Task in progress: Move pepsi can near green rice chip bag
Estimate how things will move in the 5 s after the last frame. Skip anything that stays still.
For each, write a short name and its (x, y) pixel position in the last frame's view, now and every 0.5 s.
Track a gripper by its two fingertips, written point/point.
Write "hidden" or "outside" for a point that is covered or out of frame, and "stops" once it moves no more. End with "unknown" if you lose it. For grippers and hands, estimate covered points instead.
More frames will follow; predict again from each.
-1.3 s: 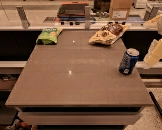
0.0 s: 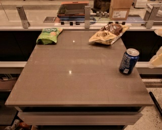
blue pepsi can: (129, 62) (129, 62) (129, 62) (129, 62) (129, 62) (129, 62) (128, 62) (128, 62) (126, 61) (118, 51) (110, 42)
robot gripper: (150, 66)/(155, 31) (144, 69)/(150, 36) (139, 71)/(144, 39) (134, 72)/(139, 42) (129, 73)/(134, 46) (125, 68)/(130, 50) (124, 64)/(128, 51) (123, 64)/(128, 51) (121, 63)/(126, 50) (113, 52)/(117, 40) (104, 43)/(109, 32)

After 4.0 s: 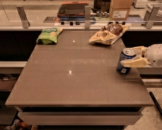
blue pepsi can: (126, 61) (118, 51) (110, 42) (101, 35) (93, 28) (85, 24) (79, 24) (74, 26) (70, 29) (68, 30) (67, 30)
robot gripper: (121, 63)/(126, 50) (113, 52)/(117, 40) (104, 43)/(109, 32) (94, 35)/(100, 25) (86, 28)/(92, 19) (79, 25)/(84, 16) (73, 25)/(78, 16) (68, 27)/(73, 19) (63, 30)/(68, 22) (62, 30)/(67, 22) (60, 31)/(65, 23)

